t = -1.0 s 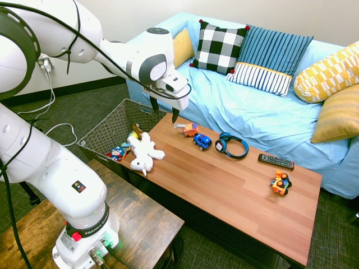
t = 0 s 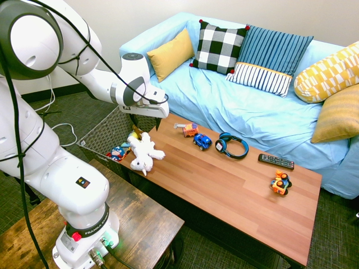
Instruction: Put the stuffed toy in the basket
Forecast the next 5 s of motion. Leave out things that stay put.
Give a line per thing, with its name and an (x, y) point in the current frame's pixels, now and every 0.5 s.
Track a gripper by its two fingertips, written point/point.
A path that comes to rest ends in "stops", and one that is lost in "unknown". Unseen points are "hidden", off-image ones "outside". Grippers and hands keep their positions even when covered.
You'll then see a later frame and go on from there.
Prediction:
white stuffed unicorn: (145, 153) (145, 153) (145, 153) (145, 153) (144, 154) (142, 148) (138, 138) (133, 123) (125, 115) (126, 121) (128, 124)
gripper: (159, 126)/(141, 124) (150, 131)/(133, 131) (145, 146)/(128, 146) (144, 155)/(128, 154) (147, 157)/(131, 156) (146, 157)/(136, 157) (140, 150)/(137, 149) (133, 121)/(130, 121) (124, 112)/(121, 112) (126, 119)/(124, 119) (129, 123)/(125, 123)

